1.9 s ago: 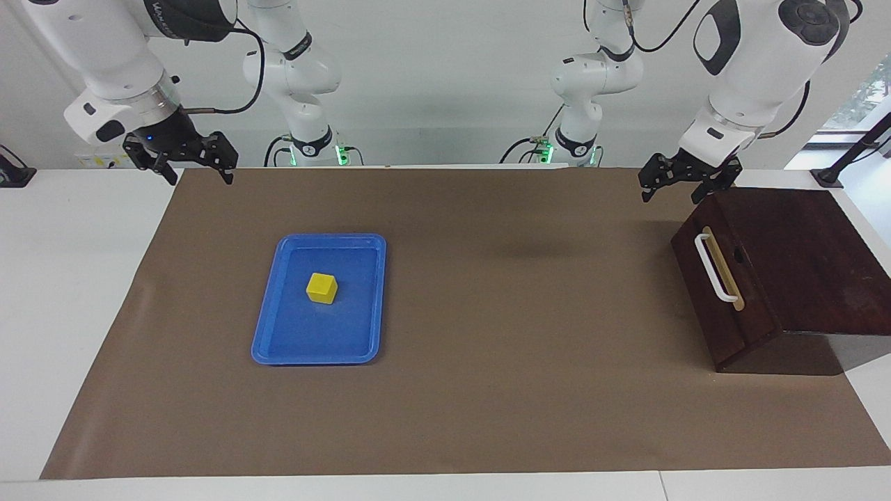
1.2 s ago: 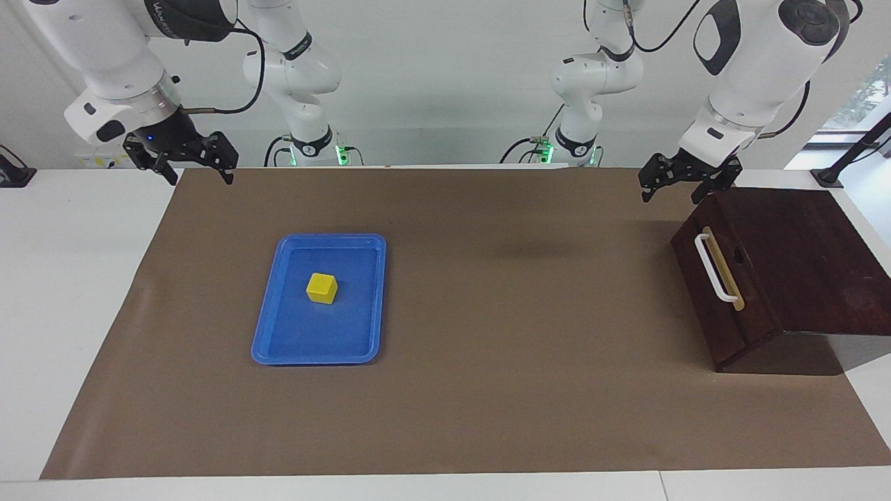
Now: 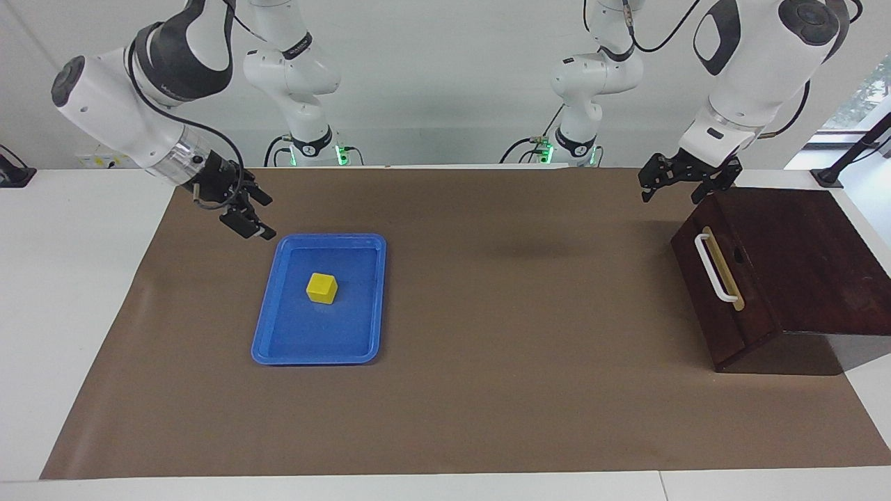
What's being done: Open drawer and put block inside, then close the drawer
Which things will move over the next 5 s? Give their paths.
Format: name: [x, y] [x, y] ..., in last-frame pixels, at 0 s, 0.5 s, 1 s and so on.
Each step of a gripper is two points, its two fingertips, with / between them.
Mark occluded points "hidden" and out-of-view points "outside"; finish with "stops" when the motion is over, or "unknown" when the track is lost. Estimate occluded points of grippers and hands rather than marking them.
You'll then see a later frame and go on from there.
yellow block: [322, 288] [322, 288] [322, 288] [322, 288] [322, 288] [322, 288] [320, 293] [325, 295] [348, 281] [375, 263] [390, 251]
robot's left gripper: [647, 199]/[693, 200] [647, 199]/[693, 200] [647, 199]/[693, 200] [647, 199]/[693, 200] [647, 199]/[693, 200] [658, 211]/[703, 206] [676, 242]/[724, 233] [674, 277]/[722, 269] [677, 284]/[724, 277] [675, 285]/[721, 278] [667, 286]/[711, 280]
robot's right gripper: [276, 210]/[276, 243] [298, 239]/[288, 274] [308, 255]/[294, 290] [316, 265]/[304, 298] [321, 274]/[309, 306] [321, 275]/[309, 307] [322, 284]/[315, 302] [336, 285]/[330, 305] [360, 260]/[358, 280] [385, 241]/[385, 262] [386, 239]/[387, 260]

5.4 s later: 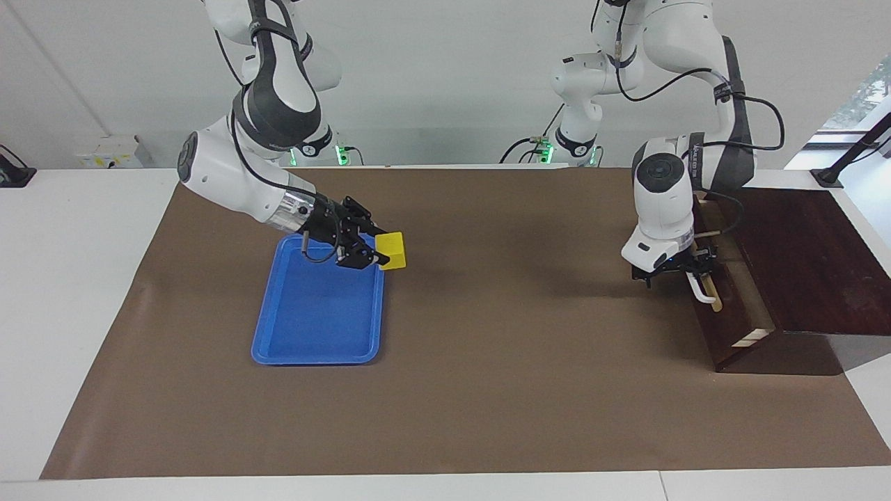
yellow block: [390, 250] [389, 250] [388, 250] [388, 250] [404, 245] [437, 234] [471, 228] [480, 223] stops
wooden drawer with white handle: [750, 276] [721, 276] [711, 276] stops
robot's left gripper: [652, 285]/[696, 281] [618, 283]/[662, 282] [608, 282]/[651, 282] [601, 270]/[646, 267] [559, 254]/[598, 239] [532, 251]/[548, 221] [516, 244]/[514, 209] [504, 237]/[496, 202] [493, 234]/[485, 199] [495, 231]/[490, 211] [495, 231]/[489, 211]
robot's right gripper: [386, 239]/[387, 260] [385, 238]/[386, 259] [384, 238]/[386, 259] [384, 238]/[386, 259] [386, 236]/[386, 258] [440, 220]/[442, 242] [469, 214]/[471, 235] [474, 210]/[478, 231] stops

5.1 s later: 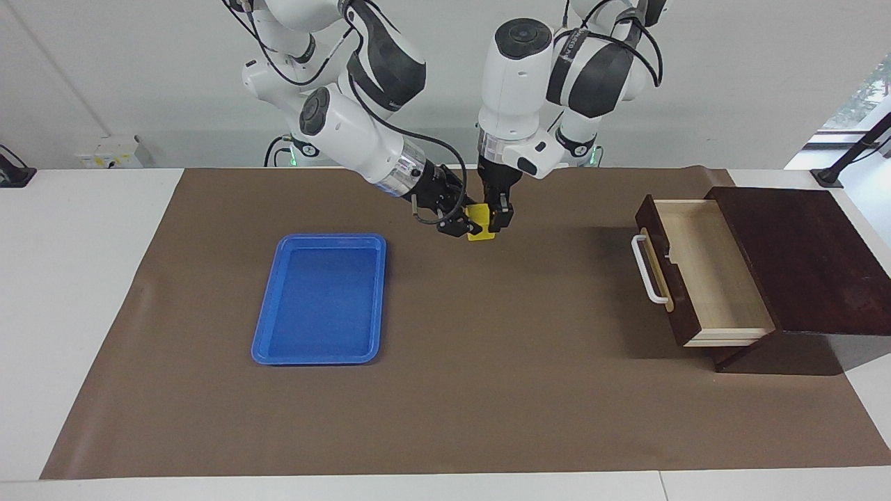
yellow block: [480, 223] [491, 227] [581, 245] [674, 252] [709, 255] [703, 260] [692, 262] stops
robot's left gripper: [495, 232]/[489, 211] [501, 235]/[495, 215] [581, 256]/[575, 233] [693, 264]/[688, 241] [735, 265]/[727, 243] [724, 271]/[714, 250] [708, 272]/[698, 252] [703, 271]/[694, 251] [706, 273]/[693, 246] [706, 275]/[687, 240] [637, 278]/[625, 243]
robot's right gripper: [474, 209]/[478, 230] [470, 200]/[472, 238] [366, 227]/[355, 269] [296, 229]/[306, 260] [239, 218]/[274, 233] [189, 190]/[240, 188] [181, 162]/[232, 159] [181, 178]/[232, 177] [182, 186]/[233, 185] stops

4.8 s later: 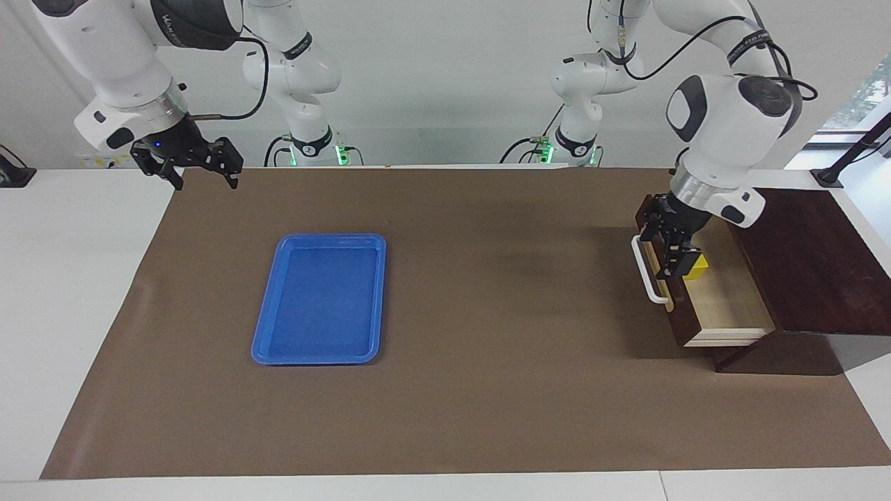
wooden drawer with white handle: [706, 276] [706, 276] [706, 276] [721, 276] [748, 276] [768, 276] stops
robot's left gripper: [660, 277]/[643, 243] [645, 279]/[635, 244] [663, 279]/[651, 244] [683, 278]/[671, 244] [733, 275]/[718, 240] [735, 274]/[721, 240] [686, 266]/[683, 231] [656, 223]/[688, 202] [660, 205]/[703, 200] stops

